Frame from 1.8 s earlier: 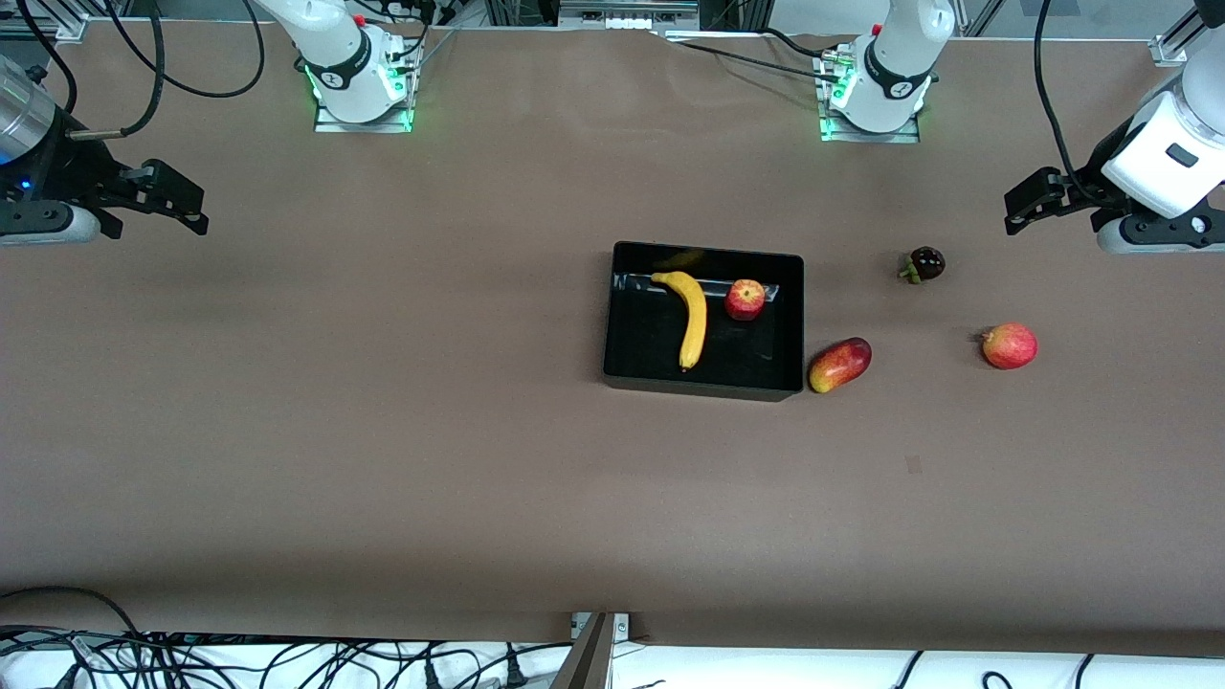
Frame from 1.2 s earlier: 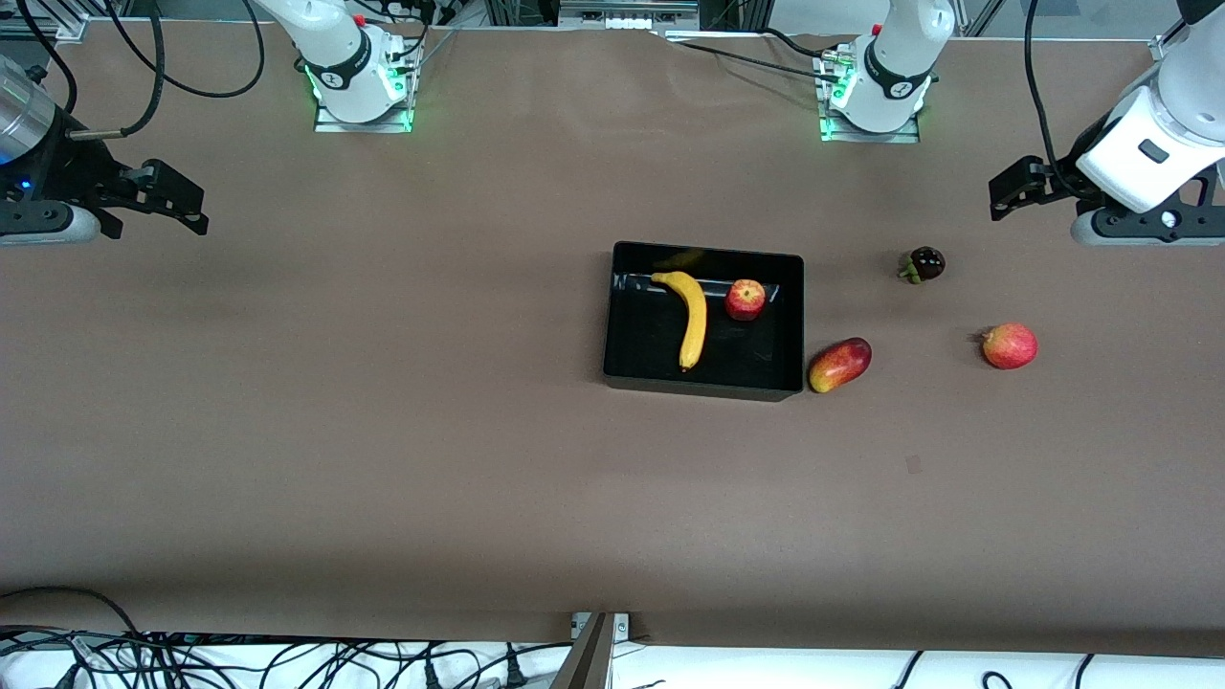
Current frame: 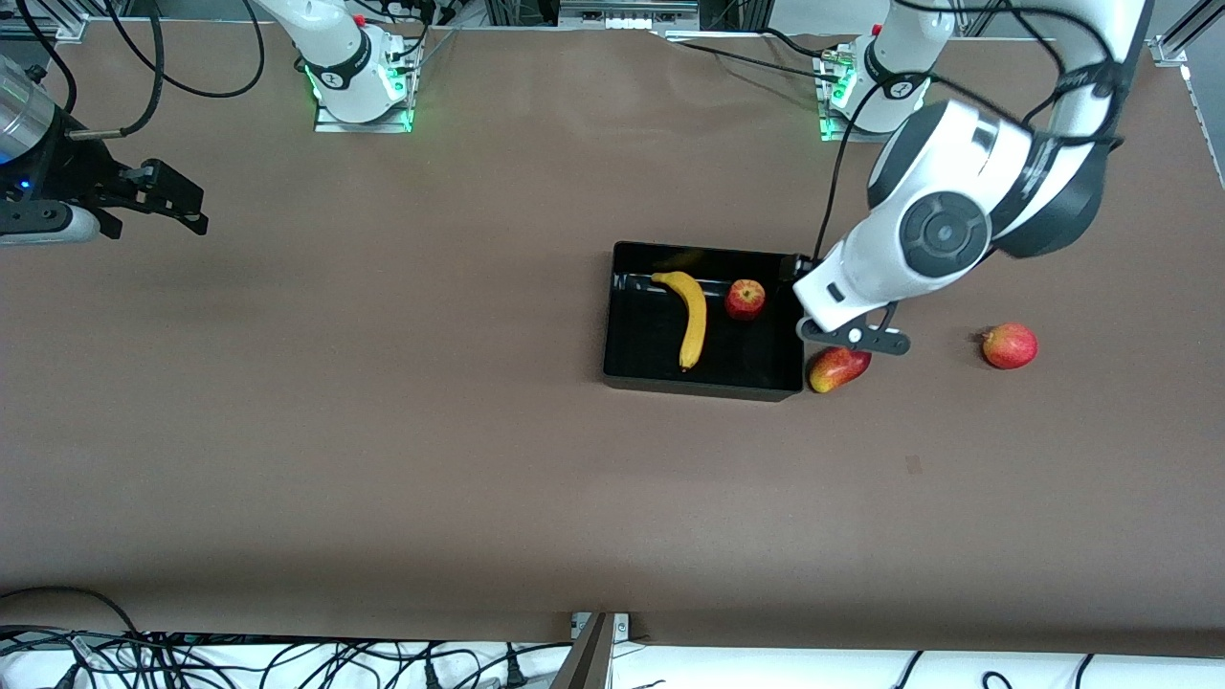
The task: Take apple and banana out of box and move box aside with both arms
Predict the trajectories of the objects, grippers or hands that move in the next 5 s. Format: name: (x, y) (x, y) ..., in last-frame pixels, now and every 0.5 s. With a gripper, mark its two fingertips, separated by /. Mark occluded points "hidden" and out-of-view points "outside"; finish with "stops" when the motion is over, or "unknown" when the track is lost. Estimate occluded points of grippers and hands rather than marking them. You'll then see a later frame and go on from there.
red apple: (745, 299) (745, 299) hidden hidden hidden hidden hidden hidden (859, 283) stops
robot's left gripper: (796, 278)/(858, 288) (739, 306)/(794, 310) (725, 303)/(777, 306) (722, 306)/(772, 309) (733, 310)/(769, 310) (802, 298)/(846, 296) (863, 301)/(905, 306) (843, 298)/(879, 303) (834, 294)/(879, 301) (857, 275)/(915, 281) (712, 284)/(767, 298)

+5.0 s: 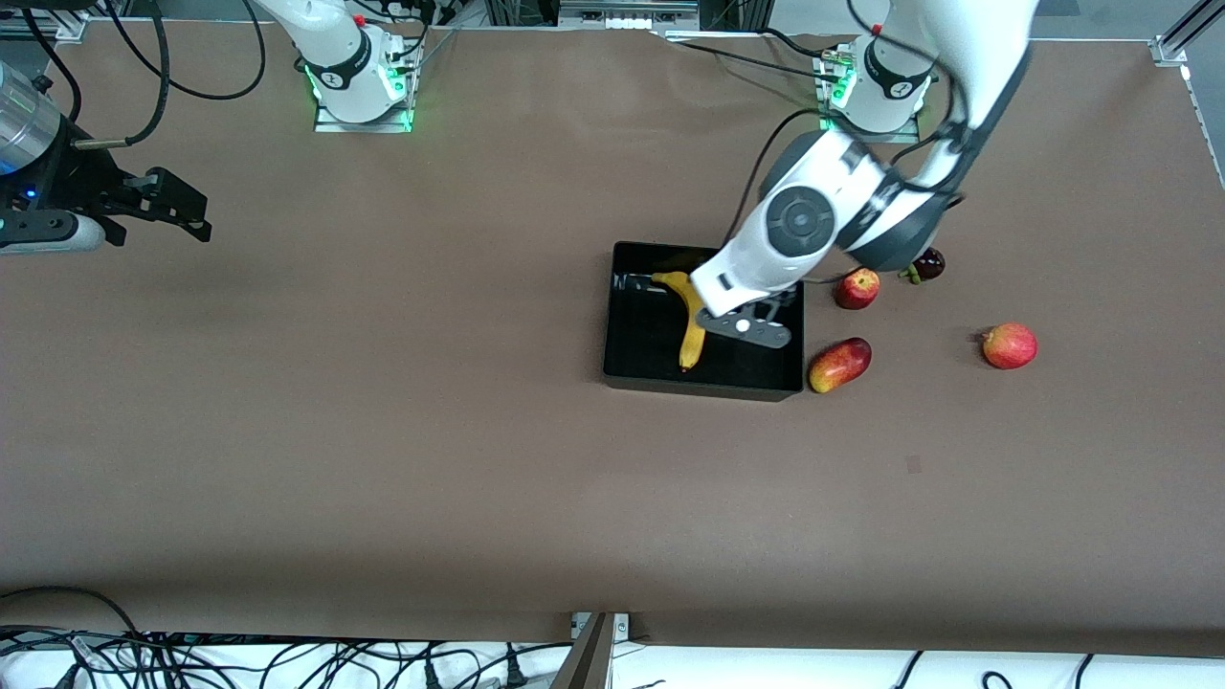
yellow banana: (689, 316) (689, 316) (686, 318) (686, 323) (704, 312) (842, 306) (928, 339) (934, 358) stops
robot's left gripper: (706, 287)/(760, 300) (663, 317)/(712, 324) (655, 326)/(698, 331) (680, 335)/(698, 336) (701, 326)/(721, 324) (835, 309)/(858, 313) (933, 356)/(951, 367) (920, 369)/(936, 381) (913, 357)/(953, 390) (958, 301)/(1021, 341) (1012, 279)/(1086, 308)
robot's right gripper: (122, 239)/(200, 236) (122, 239)/(199, 236) (122, 239)/(200, 236) (123, 243)/(200, 240) (125, 247)/(202, 244) (163, 262)/(237, 257) (260, 275)/(328, 267) (407, 295)/(469, 294) (521, 295)/(577, 299) (580, 287)/(631, 293) (596, 293)/(626, 297)

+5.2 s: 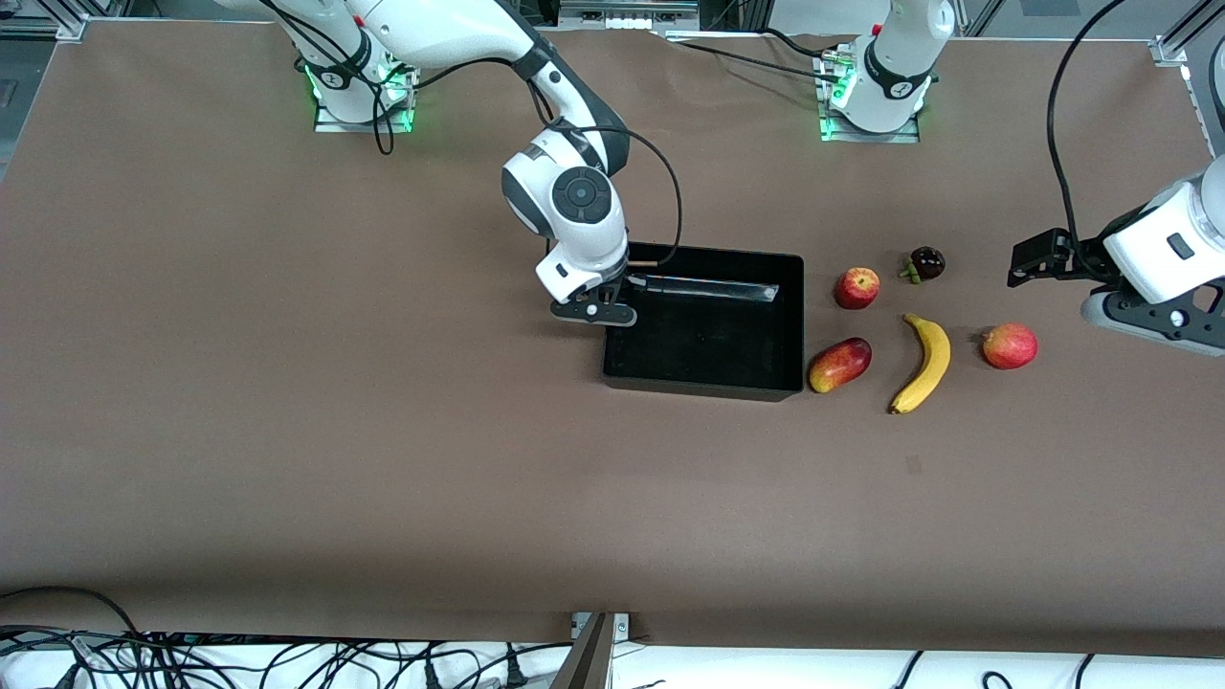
black plastic box: (704, 320) (695, 331) (612, 344) (485, 352) (401, 348) (376, 345) stops
robot's left gripper: (1013, 280)/(1089, 298) (1015, 265)/(1094, 268) (1012, 257)/(1088, 259) (1001, 254)/(1078, 257) (926, 235)/(1003, 248) (954, 253)/(1034, 259) (952, 284)/(1027, 284) (958, 275)/(1035, 276) (941, 248)/(1017, 250) (950, 244)/(1028, 246) (950, 239)/(1028, 241)
robot's right gripper: (599, 300)/(615, 301) (600, 308)/(602, 308) (516, 326)/(518, 326) (370, 342)/(374, 342) (272, 345)/(274, 344) (276, 347)/(278, 346) (281, 338)/(283, 338) (277, 336)/(292, 333) (246, 346)/(297, 335) (246, 321)/(309, 312) (169, 252)/(240, 241)

